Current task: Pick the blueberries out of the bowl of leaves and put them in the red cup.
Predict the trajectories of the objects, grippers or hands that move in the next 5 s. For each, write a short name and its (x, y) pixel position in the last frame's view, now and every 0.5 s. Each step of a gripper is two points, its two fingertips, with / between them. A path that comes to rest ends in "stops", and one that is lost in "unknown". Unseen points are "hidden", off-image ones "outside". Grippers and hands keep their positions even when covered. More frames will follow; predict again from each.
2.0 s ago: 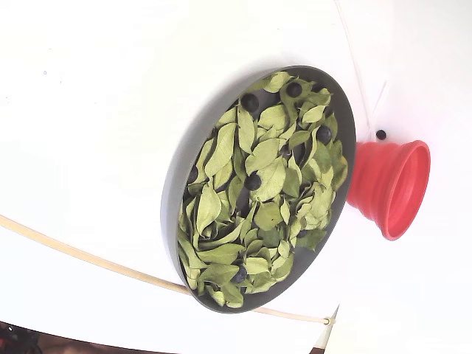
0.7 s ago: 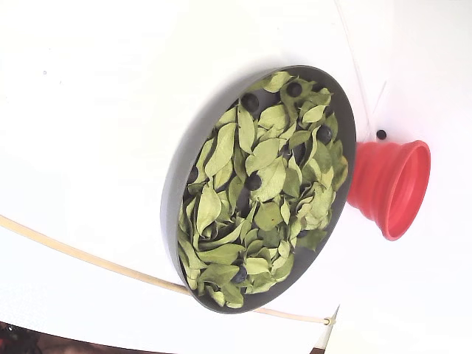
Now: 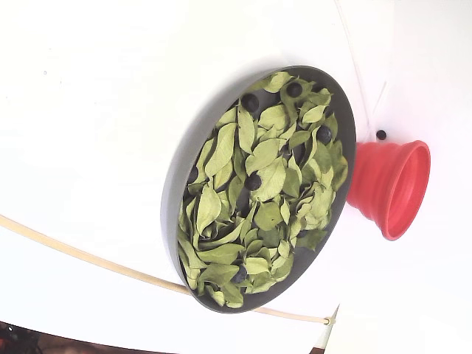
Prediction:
gripper: outside outside outside (428, 343)/(430, 337) (402, 325)/(403, 319) (392, 302)/(392, 296) (365, 289)/(363, 283) (357, 268)/(354, 261) (336, 251)/(332, 245) (305, 240)/(299, 233) (293, 233)/(285, 226)

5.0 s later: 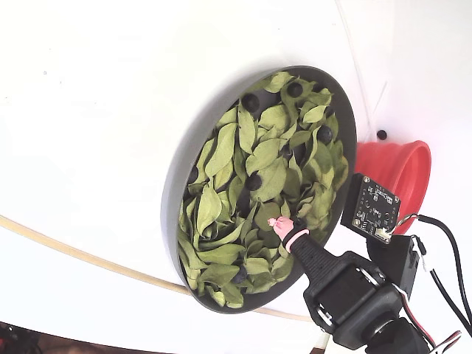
gripper: (293, 233)/(285, 226) (287, 224)/(278, 217) (277, 213)/(268, 206) (269, 206)/(260, 199) (266, 197)/(257, 190) (264, 191)/(256, 184) (262, 188)/(254, 179) (260, 185)/(253, 178) (260, 183)/(257, 179) (258, 186)/(256, 184) (261, 190)/(259, 188)

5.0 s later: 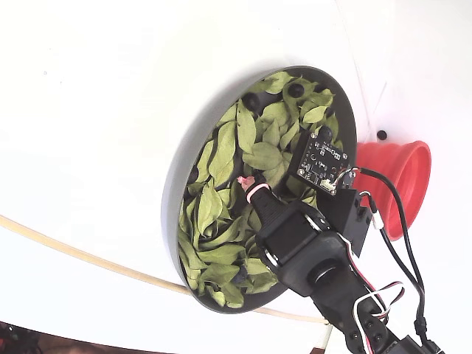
gripper: (261, 190)/(259, 188) (268, 192)/(266, 190) (289, 201)/(288, 199) (306, 211)/(305, 209) (321, 221)/(320, 219) (335, 228)/(334, 226) (359, 226)/(358, 224) (391, 223)/(391, 220) (418, 222)/(417, 219) (413, 223)/(412, 220) (412, 218)/(411, 216)

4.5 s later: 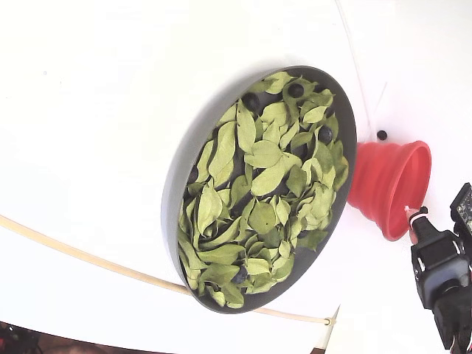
gripper: (413, 223)/(412, 220) (412, 218)/(411, 216) (412, 218)/(410, 208) (407, 220)/(405, 211) (398, 222)/(396, 212) (391, 223)/(389, 214) (391, 207)/(389, 197) (375, 196)/(372, 185) (357, 187)/(353, 174) (353, 179)/(350, 165) (349, 170)/(346, 156)

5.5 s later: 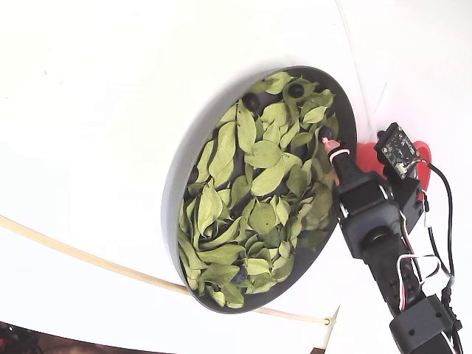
gripper: (338, 163)/(334, 149) (340, 155)/(336, 141) (337, 149)/(333, 135) (335, 146)/(332, 132) (327, 147)/(324, 133) (327, 144)/(323, 133) (323, 146)/(322, 139) (325, 144)/(324, 140) (322, 146)/(321, 143) (325, 147)/(324, 144) (329, 149)/(328, 146)

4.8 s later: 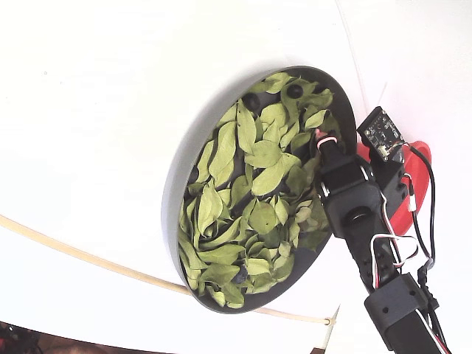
gripper: (327, 148)/(326, 145) (336, 150)/(336, 146) (342, 155)/(341, 152) (347, 162)/(346, 158) (363, 170)/(362, 166) (374, 183)/(374, 180) (393, 197)/(392, 194) (407, 208)/(406, 205) (422, 218)/(422, 215) (417, 218)/(416, 215) (418, 217)/(417, 206)

